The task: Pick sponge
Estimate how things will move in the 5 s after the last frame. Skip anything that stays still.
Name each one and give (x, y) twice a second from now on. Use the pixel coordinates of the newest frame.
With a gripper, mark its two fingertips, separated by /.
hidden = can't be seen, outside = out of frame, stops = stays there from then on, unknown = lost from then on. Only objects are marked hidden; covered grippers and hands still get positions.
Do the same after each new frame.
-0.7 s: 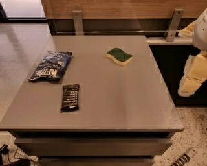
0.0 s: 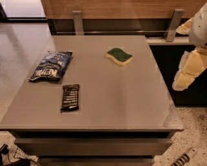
robot gripper: (176, 88)/(177, 30) (156, 84)/(162, 35) (136, 80)/(147, 41) (130, 78)/(147, 43) (125, 75)/(147, 46) (122, 73)/(147, 47) (120, 67)/(142, 42) (118, 64)/(138, 42) (114, 64)/(135, 46) (112, 65)/(131, 50) (113, 62)/(128, 51)

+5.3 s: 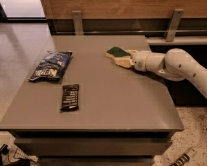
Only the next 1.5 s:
green and yellow sponge: (118, 55) (120, 51) (121, 47) (122, 44)
robot gripper: (115, 60)/(125, 52) (116, 57)/(127, 48) (118, 53)/(128, 43) (119, 51)/(129, 41)

